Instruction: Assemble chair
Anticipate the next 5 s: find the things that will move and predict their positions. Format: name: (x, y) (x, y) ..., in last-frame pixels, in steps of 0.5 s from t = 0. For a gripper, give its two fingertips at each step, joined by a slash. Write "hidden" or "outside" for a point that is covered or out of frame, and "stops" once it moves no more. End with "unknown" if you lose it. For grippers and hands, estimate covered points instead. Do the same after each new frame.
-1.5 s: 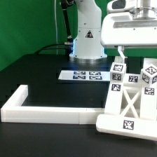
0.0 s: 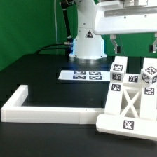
white chair assembly: (132, 102) (132, 102) (132, 100) (132, 94) (132, 89) (132, 86) (132, 85) (132, 85) (132, 85) (130, 84) (130, 84)
white cube nut with tags: (150, 75) (150, 75) (150, 74) (150, 70) (150, 67) (149, 66) (149, 66) (149, 66) (149, 66) (148, 65) (148, 65)
gripper: (121, 53)/(149, 52) (121, 52)/(148, 52) (121, 56)/(148, 57) (121, 59)/(148, 59) (122, 64)/(148, 65) (123, 66)/(149, 67) (126, 58)/(152, 58) (131, 50)/outside (132, 57)/outside (135, 62)/outside (135, 64)/outside

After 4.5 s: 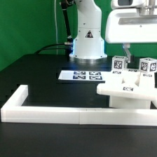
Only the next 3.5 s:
white chair assembly: (130, 84) (130, 84) (130, 84) (130, 84) (129, 84) (126, 83) (121, 84) (115, 86)
white cube nut with tags: (148, 65) (148, 65) (148, 65) (148, 65) (148, 65) (146, 65) (140, 66) (132, 68)
gripper: (135, 62)/outside (135, 64)/outside (141, 64)/outside (141, 63)/outside (140, 63)/(156, 64) (140, 62)/(154, 64) (140, 62)/(150, 64) (138, 62)/(144, 63)

